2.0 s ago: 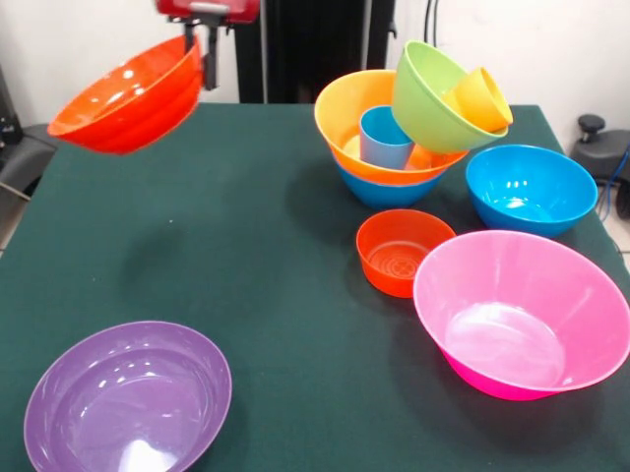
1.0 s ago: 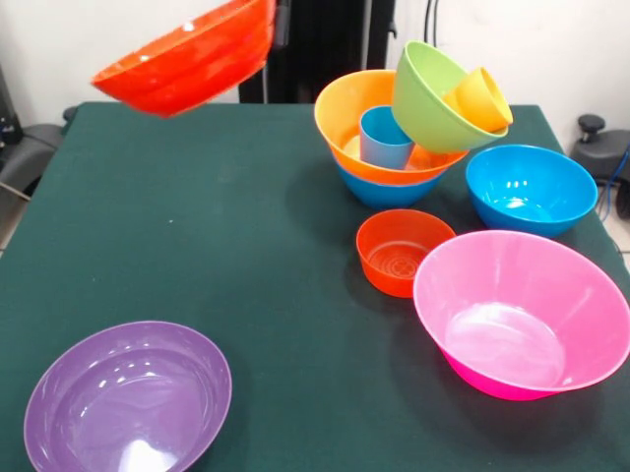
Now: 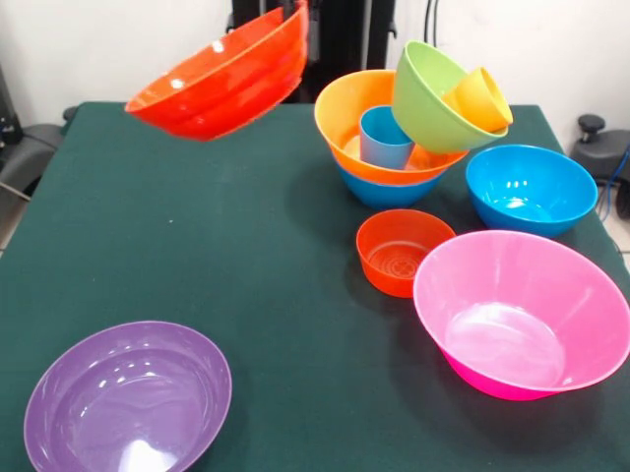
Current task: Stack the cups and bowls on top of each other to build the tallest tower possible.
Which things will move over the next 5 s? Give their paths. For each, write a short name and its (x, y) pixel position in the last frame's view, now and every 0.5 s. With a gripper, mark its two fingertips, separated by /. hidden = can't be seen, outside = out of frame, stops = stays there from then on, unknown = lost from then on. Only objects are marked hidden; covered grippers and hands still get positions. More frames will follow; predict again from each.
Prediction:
shallow red-orange bowl: (220, 75) (231, 75) (237, 80) (257, 89) (296, 88) (337, 86) (361, 83) (363, 81) (355, 82) (347, 84) (346, 87)
yellow cup: (478, 101) (478, 101) (478, 101) (478, 101) (478, 101) (478, 101) (478, 101) (478, 100) (479, 101) (482, 91) (481, 86)
blue cup: (387, 140) (387, 140) (387, 140) (387, 140) (387, 140) (387, 140) (387, 140) (387, 140) (387, 140) (396, 141) (401, 143)
gripper: (314, 59)/(314, 59) (322, 58)/(322, 58) (317, 67)/(317, 67) (344, 69)/(344, 69) (370, 67)/(370, 67) (413, 64)/(413, 64) (438, 61)/(438, 61) (433, 59)/(433, 59) (421, 62)/(421, 62) (407, 64)/(407, 64) (410, 66)/(410, 66)

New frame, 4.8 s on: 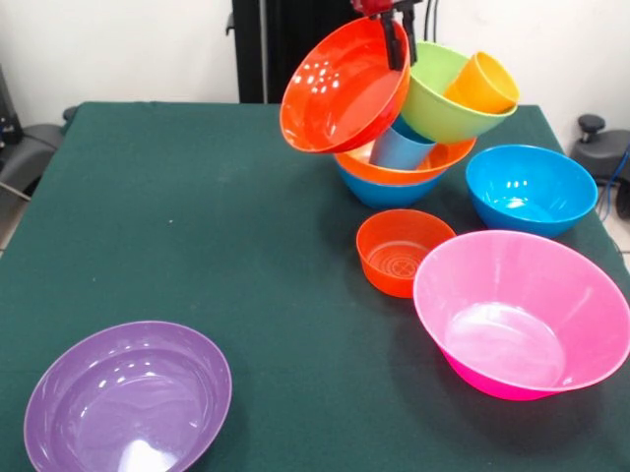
shallow red-orange bowl: (345, 86) (349, 91) (346, 88) (345, 87) (345, 88) (315, 210) (282, 277) (289, 267) (277, 261) (279, 271) (276, 273)
gripper: (409, 65)/(409, 65) (420, 64)/(397, 71) (418, 58)/(384, 67) (415, 52)/(380, 60) (416, 44)/(380, 51) (420, 39)/(383, 46) (409, 30)/(369, 37) (377, 24)/(333, 30) (357, 26)/(306, 31) (353, 76)/(299, 82) (378, 142)/(329, 150)

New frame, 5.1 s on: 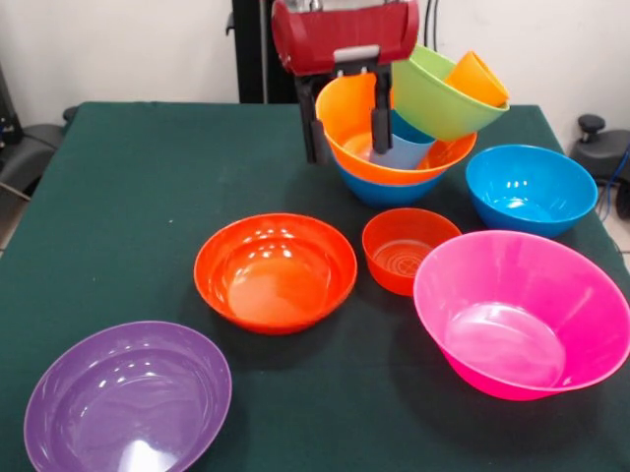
gripper: (379, 151)/(331, 159) (345, 177)/(300, 186) (360, 176)/(323, 189) (412, 179)/(385, 199) (430, 226)/(405, 250) (423, 240)/(398, 265) (419, 240)/(393, 265) (400, 245)/(375, 269) (396, 243)/(374, 268) (420, 234)/(401, 259) (435, 234)/(418, 259)

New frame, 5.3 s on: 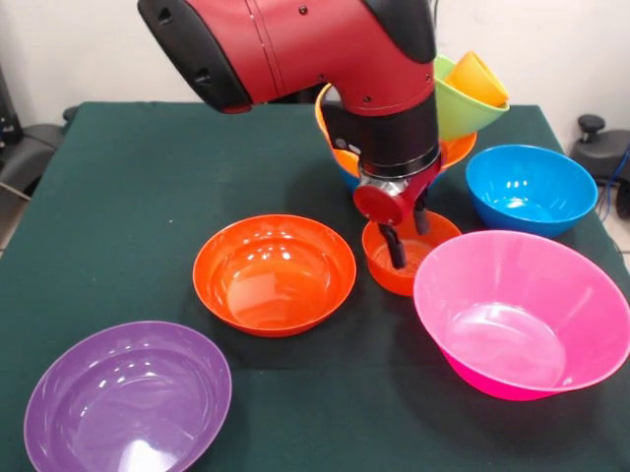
small orange bowl: (411, 252) (408, 248) (405, 243) (403, 240) (404, 240) (409, 238) (391, 212) (339, 172) (312, 150) (331, 126) (329, 69)
green bowl: (449, 90) (449, 90) (449, 90) (449, 90) (449, 90) (449, 90) (443, 90) (437, 89) stops
yellow cup: (475, 84) (475, 84) (475, 84) (475, 84) (475, 84) (475, 84) (470, 84) (460, 77) stops
blue cup: (401, 143) (401, 143) (401, 143) (401, 143) (401, 143) (401, 143) (394, 136) (388, 133) stops
gripper: (426, 235)/(410, 259) (406, 236)/(388, 260) (402, 253)/(384, 276) (414, 269)/(397, 291) (413, 268)/(396, 291) (400, 282)/(400, 282) (389, 253)/(389, 253) (320, 209)/(320, 209) (271, 180)/(271, 180) (295, 163)/(295, 163) (299, 111)/(299, 111)

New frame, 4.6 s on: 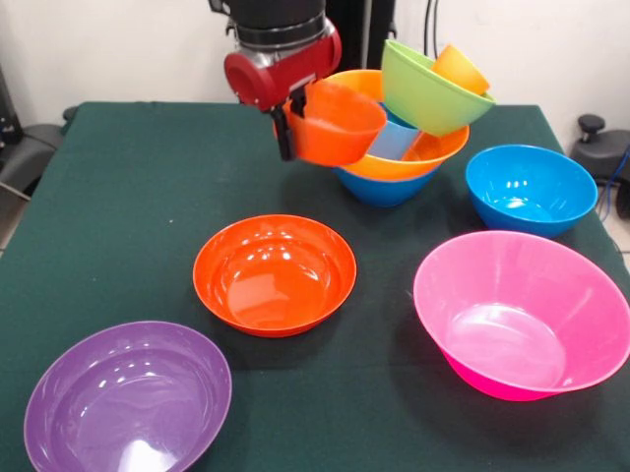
small orange bowl: (334, 123) (329, 63) (345, 58) (359, 64) (364, 68) (365, 73) (360, 76) (357, 79) (356, 84) (357, 104) (357, 118)
blue cup: (387, 133) (387, 133) (387, 133) (387, 132) (388, 131) (389, 131) (395, 134) (395, 136) (395, 137) (399, 139) (403, 141)
gripper: (300, 153)/(300, 153) (297, 95)/(297, 95) (318, 92)/(318, 92) (342, 100)/(342, 100) (345, 104)/(345, 104) (347, 108)/(347, 108) (341, 113)/(341, 113) (332, 116)/(332, 116) (332, 118)/(332, 118) (332, 136)/(332, 136) unknown

